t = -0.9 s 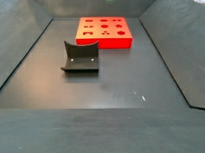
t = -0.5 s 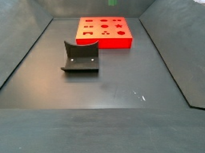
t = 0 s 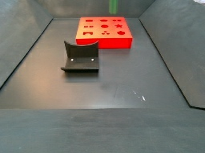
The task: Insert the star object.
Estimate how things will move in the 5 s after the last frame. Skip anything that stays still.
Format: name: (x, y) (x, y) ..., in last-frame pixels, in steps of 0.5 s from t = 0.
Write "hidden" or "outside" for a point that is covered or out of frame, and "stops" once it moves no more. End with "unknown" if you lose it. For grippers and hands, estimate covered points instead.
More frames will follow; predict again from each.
green star peg: (113, 7) (115, 10) (117, 11) (118, 11) (118, 12) (119, 12) stops

